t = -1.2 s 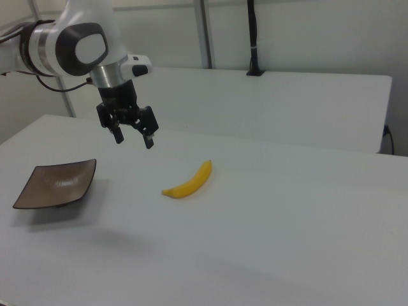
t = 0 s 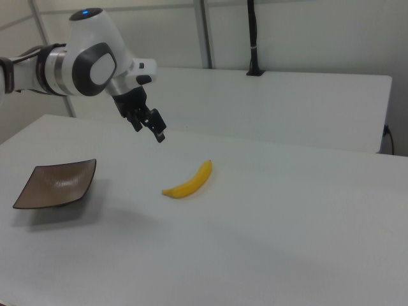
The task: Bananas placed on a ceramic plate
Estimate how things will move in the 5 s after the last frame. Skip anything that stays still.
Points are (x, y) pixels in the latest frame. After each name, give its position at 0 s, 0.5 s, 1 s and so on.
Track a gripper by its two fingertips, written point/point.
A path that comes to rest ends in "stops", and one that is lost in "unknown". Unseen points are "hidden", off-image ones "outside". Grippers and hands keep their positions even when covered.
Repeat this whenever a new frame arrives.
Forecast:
yellow banana: (193, 183) (193, 183) (193, 183) (193, 183) (193, 183) (195, 182) (197, 181) (194, 166) (157, 154) (113, 147) (82, 151)
gripper: (162, 140)/(141, 131) (180, 162)/(165, 154) (184, 166)/(170, 157) (189, 173)/(175, 164) (197, 185)/(184, 176) (197, 185)/(192, 181) (198, 185)/(194, 182) (197, 171)/(192, 168) (169, 152)/(163, 149) (120, 148)/(113, 145) (81, 156)/(74, 154)

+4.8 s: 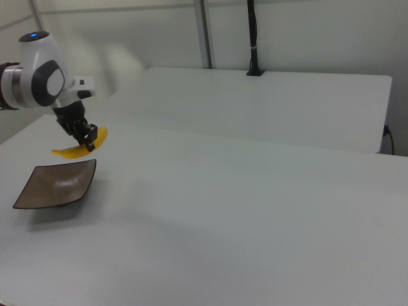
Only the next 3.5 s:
yellow banana: (84, 147) (78, 160) (72, 172) (66, 184) (63, 185) (60, 185) stops
gripper: (92, 150)/(85, 147) (68, 160)/(60, 158) (71, 160)/(50, 152) (109, 161)/(84, 160) (157, 156)/(131, 154) (155, 153)/(128, 146) (153, 154)/(126, 146) (151, 154)/(124, 146)

